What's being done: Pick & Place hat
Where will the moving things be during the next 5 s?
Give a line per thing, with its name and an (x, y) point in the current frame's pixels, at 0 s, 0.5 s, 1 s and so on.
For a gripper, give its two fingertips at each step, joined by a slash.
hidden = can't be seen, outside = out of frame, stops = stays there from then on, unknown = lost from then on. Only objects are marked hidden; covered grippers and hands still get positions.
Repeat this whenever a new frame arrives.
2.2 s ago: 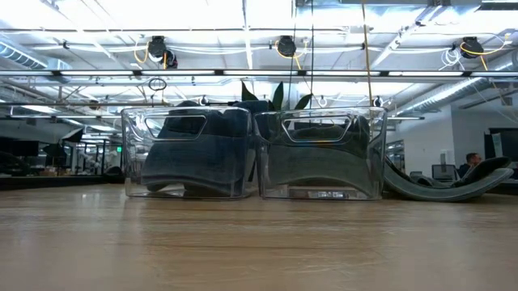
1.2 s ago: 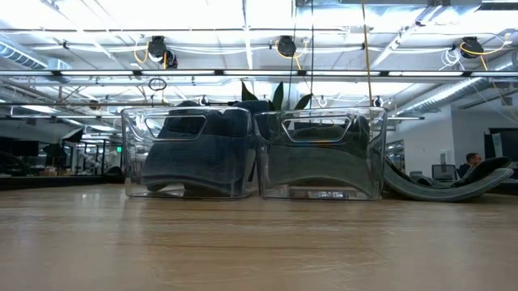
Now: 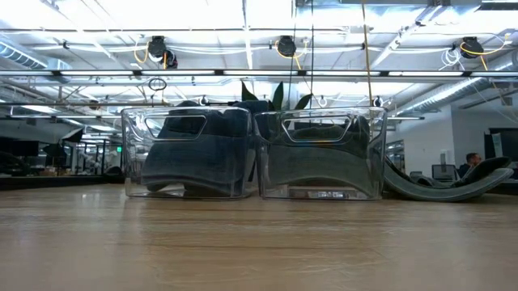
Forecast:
olive green baseball cap: hidden (226, 0) (237, 1) (240, 1) (242, 1) (242, 2) hidden (326, 10) (327, 24) (328, 48) (330, 73)
robot's right gripper: outside outside outside outside outside outside outside outside outside outside (319, 14)/(319, 15)

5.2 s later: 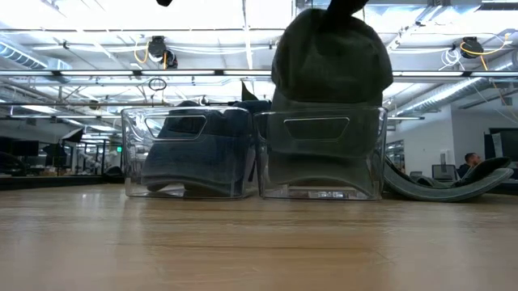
olive green baseball cap: (330, 82) (328, 111) (325, 135) (326, 139) (327, 138) (329, 131) (331, 124) stops
olive green baseball cap: (445, 179) (445, 179) (445, 179) (446, 179) (449, 179) (451, 179) (451, 179) (452, 180) (455, 180) (459, 181) (461, 181)
clear plastic bin: (321, 154) (321, 154) (321, 154) (321, 153) (322, 153) (322, 153) (322, 153) (324, 153) (329, 153) (334, 153) (338, 154)
robot's right gripper: (323, 28)/(323, 28) (319, 81)/(319, 81) (326, 121)/(326, 121) (325, 147)/(325, 147) (327, 140)/(324, 137) (318, 123)/(315, 118) (316, 84)/(315, 82) (308, 103)/(309, 95) (300, 104)/(309, 107) (303, 100)/(301, 88) (314, 105)/(294, 74)

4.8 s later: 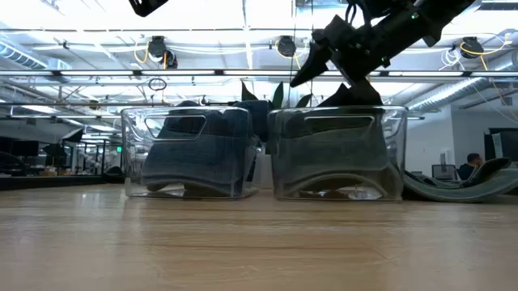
olive green baseball cap: (335, 131) (332, 120) (329, 109) (331, 117) (334, 125) (338, 135) (342, 145) stops
robot's right gripper: (312, 107)/(297, 82) (296, 73)/(288, 44) (289, 47)/(282, 30) (290, 56)/(286, 36) (290, 54)/(290, 53) (294, 51)/(295, 42) (356, 54)/(370, 34) (360, 41)/(368, 19) (450, 65)/(419, 78) outside/(480, 132) outside/(485, 155)

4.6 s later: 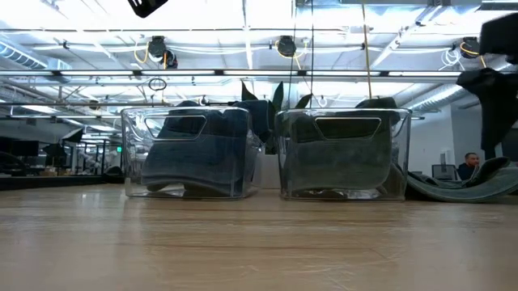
olive green baseball cap: (462, 181) (462, 181) (468, 175) (485, 158) (404, 93) (312, 34) (283, 18) (273, 15) (265, 15) (265, 20) (267, 22)
robot's left gripper: outside outside outside outside outside outside outside outside outside outside (225, 0)/outside
robot's right gripper: outside/(484, 137) outside/(482, 157) (503, 176)/(495, 170) outside outside outside outside outside outside (288, 13)/(288, 13) (286, 11)/(286, 11)

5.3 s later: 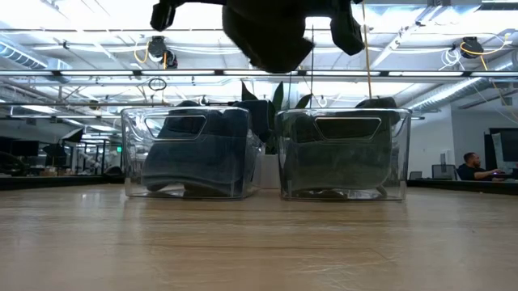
olive green baseball cap: (269, 23) (290, 6) (273, 3) hidden hidden hidden hidden (372, 2) (376, 5) (364, 14) (336, 27)
robot's left gripper: (228, 2)/outside outside outside outside outside outside outside outside outside outside outside
robot's right gripper: (286, 11)/(286, 10) outside outside outside outside outside outside outside outside outside outside

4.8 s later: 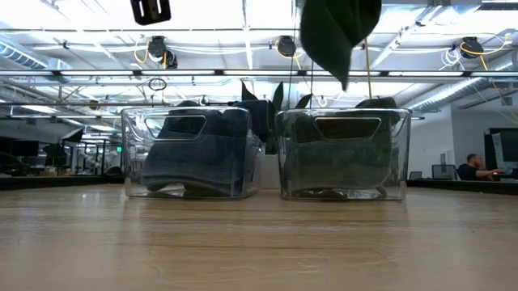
olive green baseball cap: (338, 23) (333, 34) (331, 30) (338, 19) (336, 24) (332, 40) (332, 31) (352, 30) (358, 48) (335, 68) (333, 84)
robot's right gripper: outside outside outside outside outside outside outside outside outside (322, 21)/(322, 21) (330, 55)/(330, 55)

